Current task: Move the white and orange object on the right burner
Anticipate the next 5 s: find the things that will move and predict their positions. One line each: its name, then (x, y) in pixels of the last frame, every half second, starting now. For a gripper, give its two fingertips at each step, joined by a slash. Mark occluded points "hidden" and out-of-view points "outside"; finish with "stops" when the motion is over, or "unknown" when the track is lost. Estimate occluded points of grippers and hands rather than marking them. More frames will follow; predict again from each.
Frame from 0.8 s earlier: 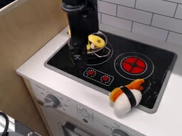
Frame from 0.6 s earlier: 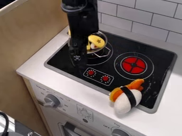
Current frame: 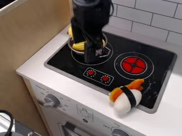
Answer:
white and orange plush sushi: (127, 96) (127, 96) (127, 96) (127, 96) (127, 96) (127, 96) (127, 96) (128, 96) (118, 85) (121, 63) (122, 50)
black robot gripper: (78, 43)/(89, 64) (75, 36)/(90, 54) (78, 40)/(99, 58) (90, 56)/(117, 70) (100, 74)/(128, 90) (107, 89)/(133, 107) (106, 97)/(133, 114) (109, 99)/(130, 115) (100, 88)/(121, 102) (104, 67)/(124, 81) (106, 54)/(125, 68)

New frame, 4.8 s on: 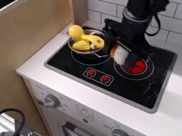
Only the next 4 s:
white and orange plush sushi: (123, 51) (122, 49) (121, 47) (124, 51) (128, 54) (131, 57) (132, 59) stops
black robot gripper: (106, 54)/(126, 69) (105, 54)/(124, 66) (105, 53)/(122, 63) (109, 54)/(128, 65) (113, 55)/(133, 68) (117, 56)/(138, 70) (116, 58)/(140, 71) (109, 45)/(129, 61) (104, 43)/(125, 57)

